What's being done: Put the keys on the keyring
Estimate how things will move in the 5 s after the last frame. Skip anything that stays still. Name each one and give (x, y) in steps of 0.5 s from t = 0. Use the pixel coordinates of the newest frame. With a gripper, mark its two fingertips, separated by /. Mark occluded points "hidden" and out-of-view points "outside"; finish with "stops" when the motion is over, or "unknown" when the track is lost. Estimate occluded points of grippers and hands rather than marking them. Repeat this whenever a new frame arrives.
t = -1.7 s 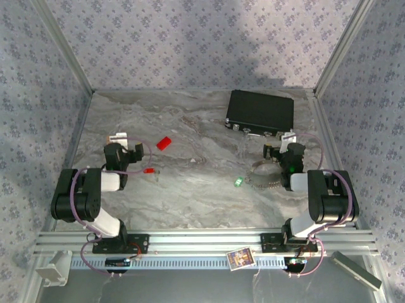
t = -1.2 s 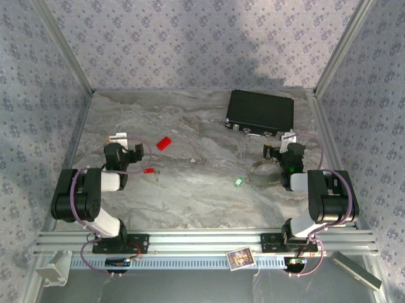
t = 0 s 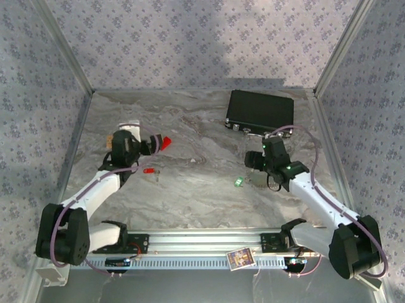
metal keyring plate with small rings: (265, 174) (264, 174) (263, 174) (263, 174) (259, 173) (256, 173) (256, 173) (254, 171) (239, 161) (215, 152) (204, 163)
robot's left gripper: (137, 136)/(158, 135) (169, 149)/(188, 151) (169, 149)/(188, 150) (168, 148)/(187, 149) (166, 146)/(186, 147) (165, 148)/(185, 149) (165, 150)/(184, 150) (164, 150)/(184, 150) (160, 145)/(180, 147) (169, 133)/(184, 143) (182, 145)/(190, 157)
robot's right gripper: (250, 157)/(266, 159) (249, 176)/(262, 178) (247, 172)/(255, 174) (237, 169)/(244, 170) (239, 160)/(247, 160) (234, 159)/(241, 157) (235, 164)/(240, 163) (237, 163)/(237, 163) (229, 145)/(229, 145) (217, 142)/(217, 142) (204, 153)/(204, 153)

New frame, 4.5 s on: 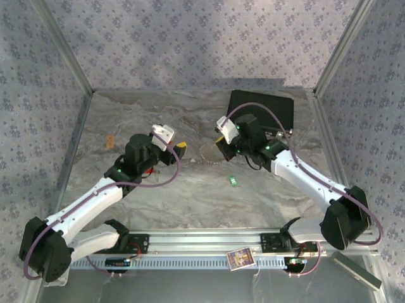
metal keyring plate with small rings: (215, 152) (204, 163) (205, 167) (203, 167) (201, 167) (203, 163) (203, 158) (201, 154) (198, 153) (186, 146) (185, 148)
robot's left gripper: (169, 133)/(184, 143) (181, 145)/(190, 156) (191, 157)/(196, 168) (197, 163)/(200, 175) (198, 166)/(199, 178) (185, 160)/(193, 172) (189, 162)/(202, 175) (187, 156)/(194, 160) (193, 156)/(194, 157) (179, 150)/(180, 150) (177, 151)/(177, 151)
robot's right gripper: (218, 142)/(218, 142) (204, 153)/(204, 153) (201, 156)/(201, 156) (200, 157)/(200, 157) (200, 156)/(200, 156) (200, 153)/(200, 153) (201, 144)/(201, 144) (194, 141)/(194, 141) (193, 142)/(199, 140) (223, 145)/(236, 135) (216, 160)/(223, 148)

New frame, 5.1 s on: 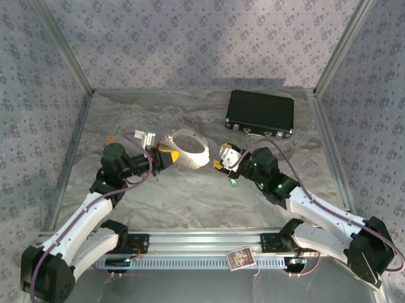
metal keyring plate with small rings: (185, 149) (185, 151) (186, 151) (187, 154) (190, 157) (190, 157) (190, 156) (190, 157) (190, 173) (188, 181) (186, 185)
robot's left gripper: (178, 152)/(178, 153) (179, 153)/(179, 154) (178, 154)/(179, 154) (179, 156)/(179, 157) (181, 159)/(182, 160) (181, 159)/(181, 160) (181, 158)/(182, 159) (182, 158)/(183, 159) (179, 171)/(180, 171) (175, 179)/(176, 179) (167, 180)/(174, 176)
robot's right gripper: (215, 160)/(221, 148) (210, 164)/(214, 154) (213, 163)/(216, 155) (213, 166)/(217, 157) (210, 169)/(214, 161) (212, 166)/(214, 162) (213, 165)/(213, 165) (212, 166)/(212, 165) (207, 177)/(207, 176) (203, 184)/(203, 184) (204, 190)/(204, 190)

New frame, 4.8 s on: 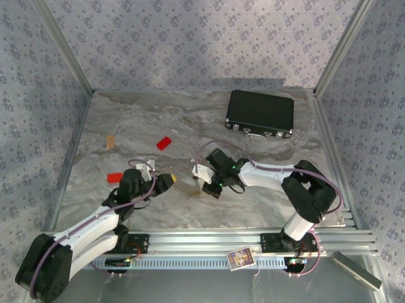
metal keyring plate with small rings: (187, 184) (185, 186) (182, 187) (182, 187) (181, 187) (188, 188) (199, 189) (202, 189) (200, 189) stops
robot's left gripper: (171, 180)/(175, 178) (158, 183)/(167, 178) (148, 181)/(160, 174) (147, 180)/(159, 174) (147, 180)/(159, 174) (152, 167)/(162, 168) (176, 157)/(181, 165) (191, 179)/(192, 184) (193, 177)/(194, 183) stops
robot's right gripper: (204, 189)/(204, 189) (204, 190)/(204, 190) (202, 190)/(202, 190) (200, 192)/(201, 189) (201, 190)/(201, 190) (198, 182)/(198, 182) (198, 177)/(198, 177) (198, 178)/(198, 178) (198, 181)/(198, 181) (197, 181)/(197, 181) (204, 182)/(205, 176)

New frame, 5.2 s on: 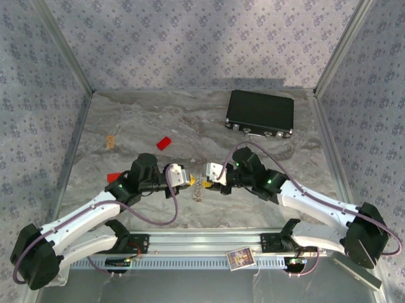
robot's right gripper: (203, 182)/(203, 177) (199, 183)/(199, 177) (198, 181)/(198, 181) (199, 183)/(199, 178) (199, 183)/(199, 178) (199, 181)/(199, 181) (199, 183)/(199, 177) (216, 170)/(220, 166) (233, 182)/(239, 182) (229, 183)/(235, 181) (232, 185)/(237, 183)

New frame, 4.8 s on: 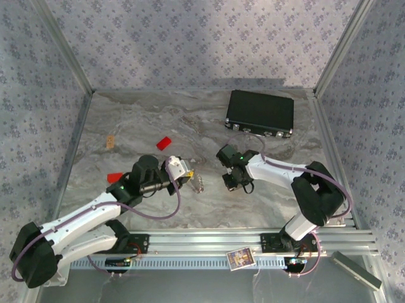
robot's right gripper: (232, 185)/(238, 183) (232, 184)/(235, 182) (224, 181)/(224, 181) (219, 178)/(220, 177) (217, 178)/(221, 176) (219, 179)/(222, 177) (219, 179)/(222, 178) (220, 179)/(221, 178) (220, 179)/(220, 178) (221, 169)/(221, 169) (215, 174)/(215, 173)

